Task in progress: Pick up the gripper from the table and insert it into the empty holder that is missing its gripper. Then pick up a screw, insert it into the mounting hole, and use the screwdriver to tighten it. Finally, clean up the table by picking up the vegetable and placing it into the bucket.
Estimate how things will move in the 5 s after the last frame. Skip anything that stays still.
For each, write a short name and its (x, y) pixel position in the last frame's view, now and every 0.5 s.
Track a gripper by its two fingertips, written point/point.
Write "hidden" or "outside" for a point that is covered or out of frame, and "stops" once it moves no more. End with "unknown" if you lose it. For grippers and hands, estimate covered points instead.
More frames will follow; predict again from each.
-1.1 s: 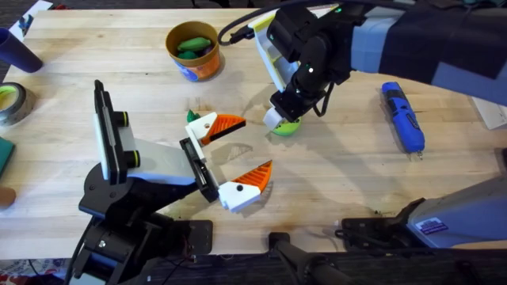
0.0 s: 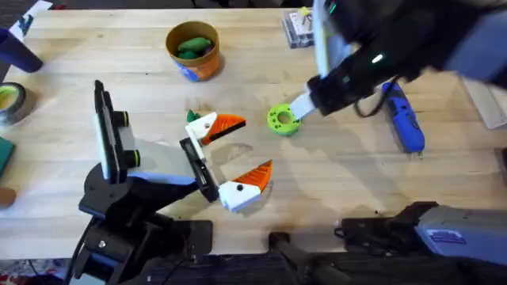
robot's right gripper: (300, 113)/(317, 106) (289, 125)/(304, 119) (293, 122)/(302, 119) (295, 122)/(299, 120) (298, 122)/(298, 122) (304, 111)/(304, 111) (260, 88)/(260, 88) (212, 112)/(212, 112) (212, 121)/(212, 121) (211, 126)/(211, 126) (210, 126)/(210, 126)

